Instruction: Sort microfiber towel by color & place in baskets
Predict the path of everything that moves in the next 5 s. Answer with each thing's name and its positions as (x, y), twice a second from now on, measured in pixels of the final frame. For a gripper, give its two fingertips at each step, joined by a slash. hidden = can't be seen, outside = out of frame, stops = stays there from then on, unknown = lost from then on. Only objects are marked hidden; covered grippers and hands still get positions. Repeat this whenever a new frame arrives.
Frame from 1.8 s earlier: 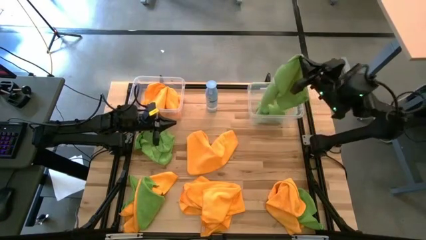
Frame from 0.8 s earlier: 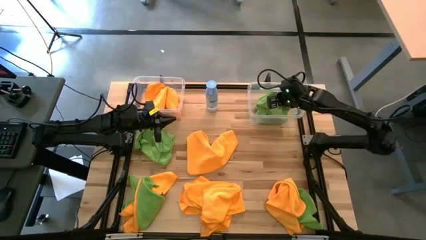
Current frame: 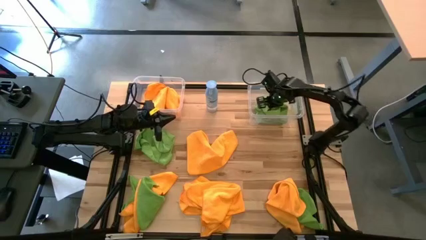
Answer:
robot's left gripper: (176, 117)/(176, 117) (176, 117)/(176, 117) (176, 117)/(176, 117) (176, 117)/(176, 117) (176, 117)/(176, 117) (176, 117)/(177, 122) (179, 126)/(180, 131) (197, 137)/(200, 143) (216, 148)/(218, 153) (214, 156)/(215, 162) (208, 152)/(208, 152)
robot's right gripper: (270, 105)/(270, 105) (268, 105)/(271, 105) (274, 99)/(280, 99) (261, 110)/(261, 110) (245, 139)/(245, 139) (246, 143)/(246, 143) (249, 143)/(249, 143) (253, 149)/(253, 149) (255, 155)/(256, 155) stops

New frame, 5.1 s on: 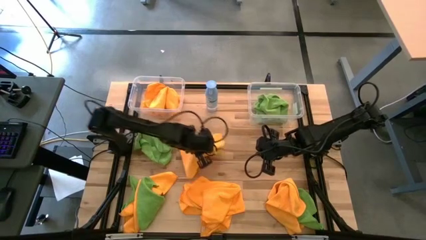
orange microfiber towel: (200, 152) (180, 125) (164, 85) (150, 103) (155, 93) (157, 98) stops
robot's left gripper: (205, 148)/(205, 148) (178, 115)/(178, 116) (156, 70)/(156, 70) (158, 91)/(158, 91) (158, 74)/(158, 74) (162, 93)/(162, 93) (167, 103)/(167, 103) (165, 104)/(167, 104) (160, 98)/(164, 98) (163, 101)/(166, 101) (174, 122)/(175, 123)
robot's right gripper: (257, 155)/(257, 154) (253, 154)/(253, 154) (245, 147)/(245, 147) (244, 139)/(244, 139) (243, 139)/(243, 139) (241, 139)/(241, 139) (241, 140)/(241, 140) (241, 140)/(241, 140) (241, 140)/(241, 140) stops

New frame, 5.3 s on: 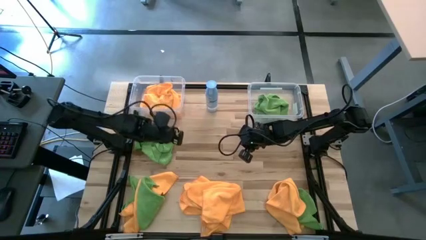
robot's left gripper: (178, 133)/(178, 133) (180, 146)/(180, 146) (180, 151)/(180, 151) (181, 151)/(181, 151) (181, 150)/(181, 150) (181, 148)/(182, 149) (180, 144)/(184, 149) (181, 144)/(184, 150) (180, 148)/(182, 154) (183, 149)/(185, 155) (185, 150)/(187, 156)
robot's right gripper: (241, 145)/(241, 145) (242, 147)/(242, 147) (243, 155)/(243, 155) (248, 161)/(248, 161) (249, 165)/(249, 165) (247, 167)/(247, 167) (243, 168)/(243, 168) (240, 164)/(240, 164) (262, 167)/(262, 167) (269, 170)/(269, 170) (270, 170)/(270, 170)

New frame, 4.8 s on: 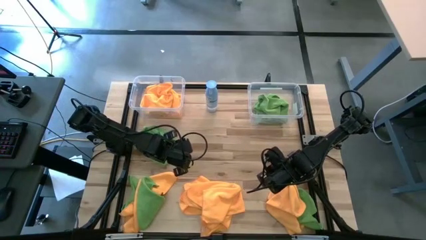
orange microfiber towel: (217, 197) (217, 197) (217, 197) (217, 197) (215, 191) (202, 166) (187, 109) (160, 86) (160, 91) (161, 93) (162, 95)
robot's left gripper: (184, 149)/(186, 156) (188, 155)/(189, 161) (203, 177)/(200, 184) (204, 185)/(202, 190) (206, 178)/(206, 178) (202, 141)/(202, 141) (174, 92)/(174, 92) (138, 52)/(138, 52) (152, 64)/(152, 64) (154, 79)/(154, 79) (161, 89)/(162, 90)
robot's right gripper: (270, 170)/(270, 170) (270, 169)/(270, 169) (269, 168)/(269, 168) (267, 167)/(267, 167) (266, 164)/(266, 164) (261, 154)/(261, 154) (253, 170)/(253, 170) (250, 164)/(250, 164) (246, 154)/(246, 154) stops

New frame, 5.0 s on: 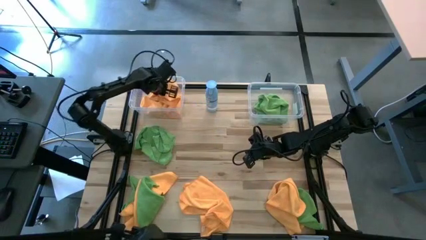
green microfiber towel: (156, 145) (156, 145) (156, 145) (156, 145) (156, 145) (156, 145) (156, 145) (156, 146) (175, 145) (196, 144) (212, 143)
robot's left gripper: (161, 89)/(162, 90) (161, 97)/(166, 99) (160, 92)/(166, 93) (158, 91)/(164, 92) (155, 104)/(162, 106) (168, 120)/(174, 123) (164, 133)/(169, 136) (155, 148)/(161, 151) (175, 150)/(175, 150) (193, 142)/(193, 142) (204, 143)/(204, 143)
robot's right gripper: (245, 153)/(245, 153) (245, 153)/(245, 153) (246, 153)/(246, 153) (246, 153)/(246, 153) (246, 155)/(246, 155) (246, 155)/(246, 155) (246, 156)/(246, 156) (246, 156)/(246, 156) (246, 157)/(246, 157) (242, 148)/(242, 148) (237, 145)/(237, 143)

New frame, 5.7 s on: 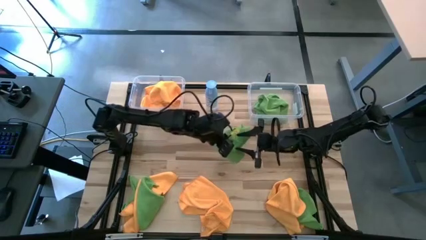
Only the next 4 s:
green microfiber towel: (235, 142) (233, 141) (233, 142) (245, 128) (263, 106) (271, 100) (270, 104) stops
robot's left gripper: (232, 142)/(232, 142) (237, 137)/(237, 137) (237, 130)/(238, 131) (219, 120)/(222, 124) (209, 132)/(211, 136) (196, 125)/(197, 128) (184, 120)/(185, 123) (177, 122)/(178, 125) (177, 122)/(178, 125)
robot's right gripper: (236, 148)/(237, 136) (236, 143)/(238, 133) (238, 142)/(239, 140) (248, 130)/(248, 130) (277, 102)/(277, 102) (280, 95)/(280, 95) (273, 103)/(273, 103) (270, 106)/(272, 106) (263, 101)/(272, 101)

